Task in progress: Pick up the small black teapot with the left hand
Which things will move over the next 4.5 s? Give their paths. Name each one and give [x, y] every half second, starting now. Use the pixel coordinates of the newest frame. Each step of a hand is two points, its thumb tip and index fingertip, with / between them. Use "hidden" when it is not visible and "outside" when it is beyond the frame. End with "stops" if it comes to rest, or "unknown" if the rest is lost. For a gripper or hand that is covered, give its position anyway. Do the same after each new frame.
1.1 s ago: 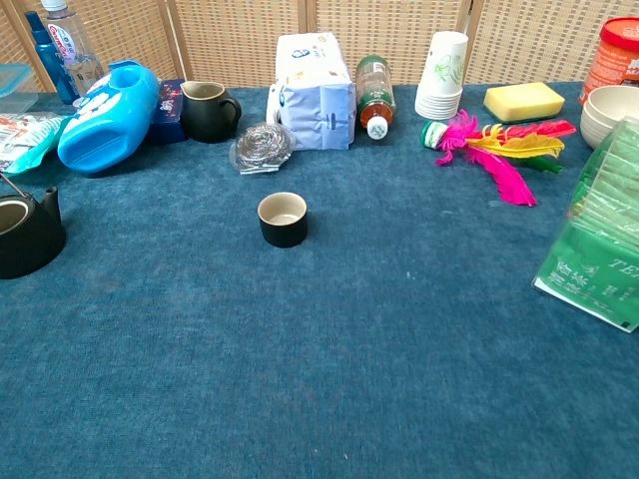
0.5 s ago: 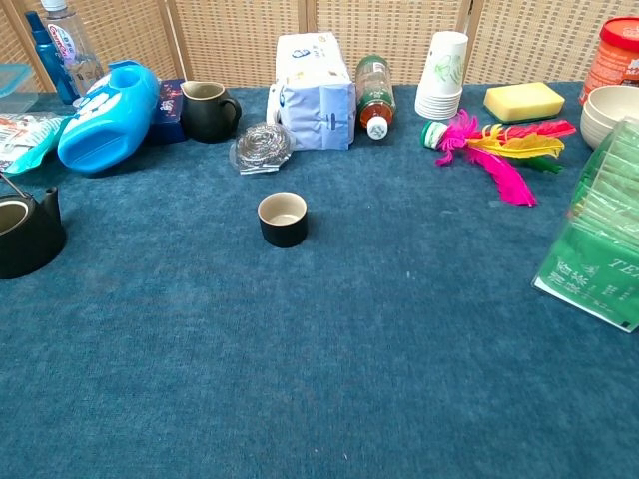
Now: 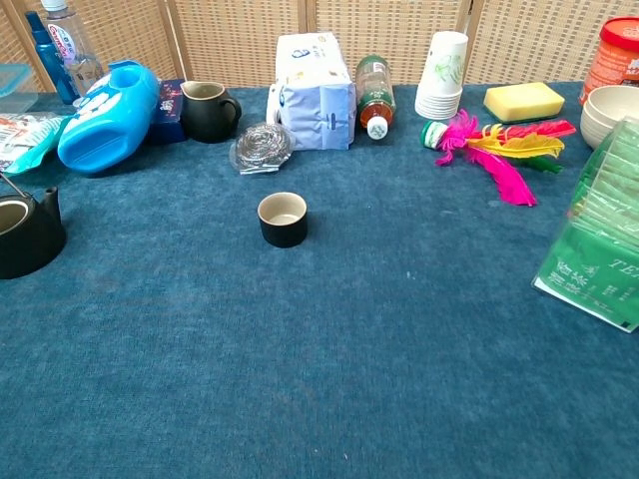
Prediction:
small black teapot: [22, 232] [22, 232] [22, 232] [22, 232] [27, 234] [26, 241] [6, 246] [18, 197] [50, 146] [127, 146]
left robot hand: outside outside outside outside [1, 181]/[21, 156] [8, 195]/[39, 174] [15, 182]/[40, 175] [37, 124]/[56, 137] [89, 75]/[105, 89] [178, 76]/[190, 89]

